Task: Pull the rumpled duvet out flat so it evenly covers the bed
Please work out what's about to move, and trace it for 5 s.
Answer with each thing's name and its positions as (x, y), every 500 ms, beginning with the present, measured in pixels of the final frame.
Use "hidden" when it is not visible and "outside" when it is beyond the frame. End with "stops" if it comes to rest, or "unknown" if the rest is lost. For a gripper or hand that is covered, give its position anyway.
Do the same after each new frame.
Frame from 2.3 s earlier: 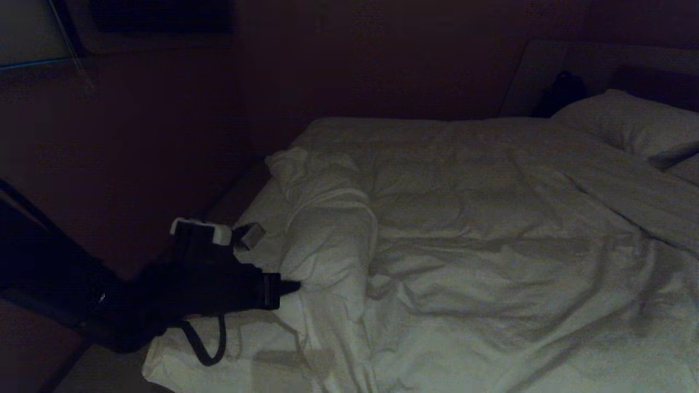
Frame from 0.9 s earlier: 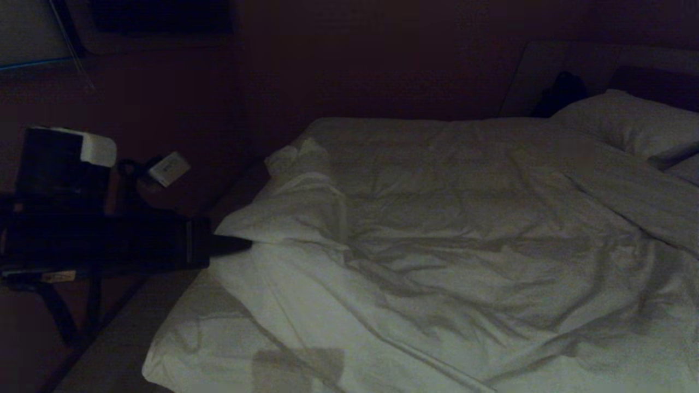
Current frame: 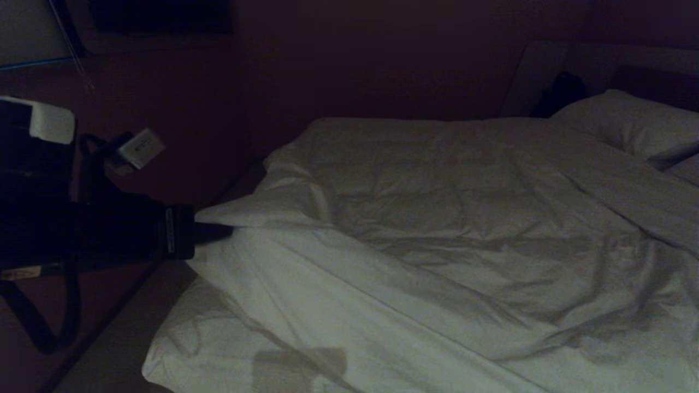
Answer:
white duvet: (464, 257) (460, 258) (457, 260) (454, 261) stops
robot's left gripper: (205, 234) (198, 241) (189, 243) (179, 245) (180, 266) (157, 273) (154, 276) (144, 279) (144, 284) (141, 280) (145, 285)

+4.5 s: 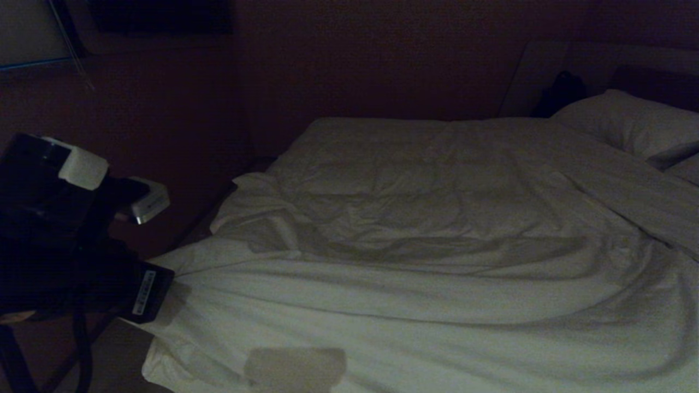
robot's left gripper: (141, 281) (144, 285) (178, 277) (201, 261) (171, 237) (129, 225) (95, 237) (84, 260) (84, 285) (100, 356) (111, 392)

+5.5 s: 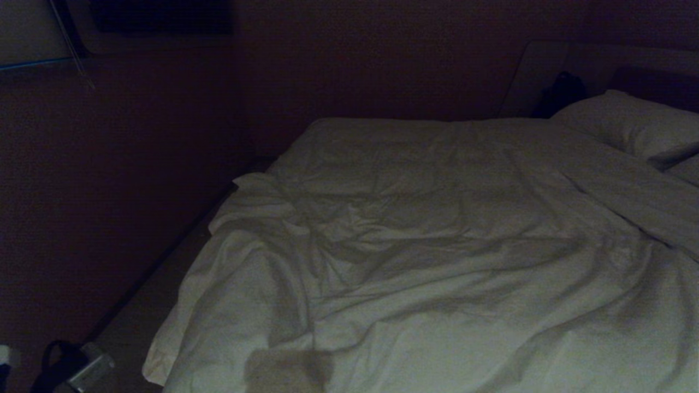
robot's left gripper: outside outside outside outside outside outside outside outside outside outside (206, 392)

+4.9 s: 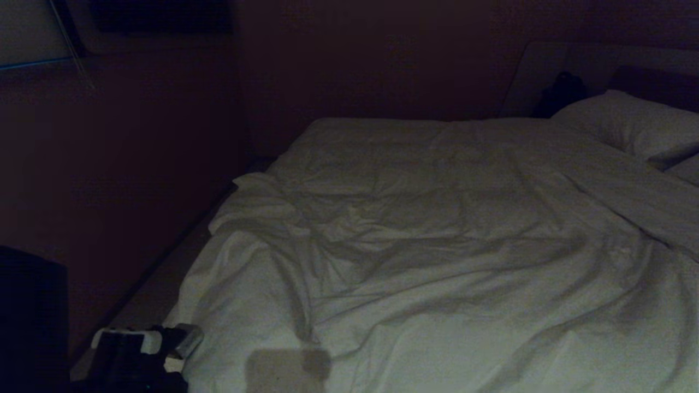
robot's left gripper: outside (210, 386) (211, 385) (211, 385) (207, 375) (186, 353) (163, 337) (156, 333) (154, 336) (143, 339) (123, 326)

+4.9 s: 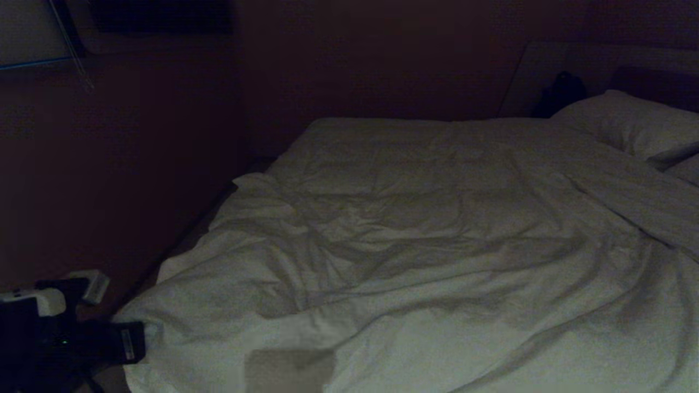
robot's left gripper: (128, 329) (102, 318) (76, 313) (70, 321) (66, 322) (69, 333) (72, 350) (67, 373) (77, 333) (85, 346) (79, 344)

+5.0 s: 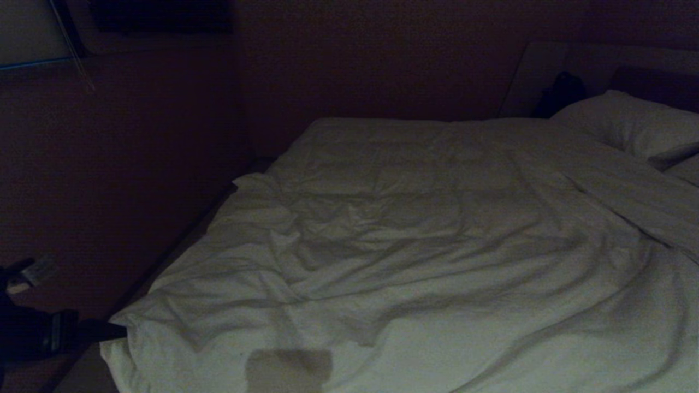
robot's left gripper: (79, 344) (71, 311) (74, 305) (75, 306) (65, 317) (72, 334) (79, 346) (92, 355) (103, 358) (110, 358) (121, 355)

